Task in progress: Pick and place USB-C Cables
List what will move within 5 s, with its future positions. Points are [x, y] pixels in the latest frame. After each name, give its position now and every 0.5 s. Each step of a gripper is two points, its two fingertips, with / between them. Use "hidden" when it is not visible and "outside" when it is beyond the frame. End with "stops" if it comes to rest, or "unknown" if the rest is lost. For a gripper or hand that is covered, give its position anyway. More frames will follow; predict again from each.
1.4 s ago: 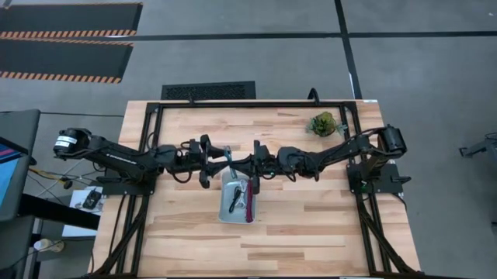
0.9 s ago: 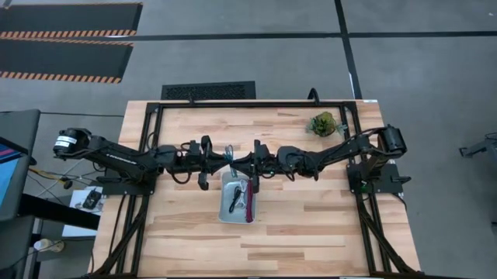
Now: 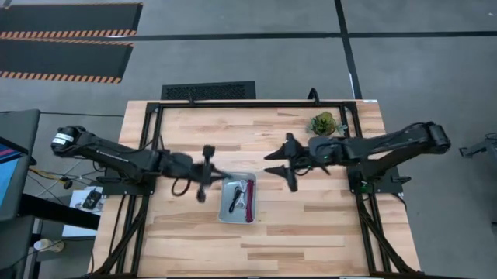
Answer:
teal USB-C cable: [228, 177] [227, 196] stops
robot's left gripper: [230, 176]/[230, 176] [229, 198]/[229, 198] [235, 201]/[235, 201] [230, 199]/[230, 199] [231, 195]/[230, 195] [237, 199]/[229, 201] [235, 170]/[231, 178] [202, 145]/[202, 159] [185, 140]/[187, 151] [184, 140]/[186, 149] [190, 147]/[193, 156]
robot's right gripper: [264, 170]/[264, 158] [278, 169]/[277, 158] [280, 172]/[280, 161] [281, 172]/[281, 161] [281, 172]/[281, 161] [281, 172]/[281, 161] [281, 165]/[282, 154] [292, 154]/[292, 142] [312, 150]/[311, 140] [322, 146]/[321, 138] [313, 159]/[312, 149]

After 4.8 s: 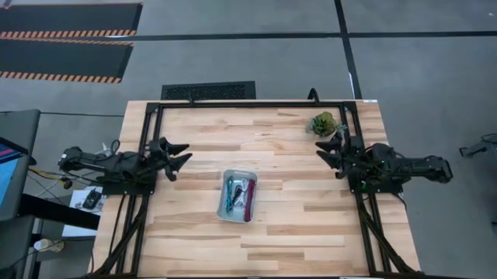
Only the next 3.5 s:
robot's right gripper: [316, 152]/[315, 144] [311, 163]/[311, 153] stops

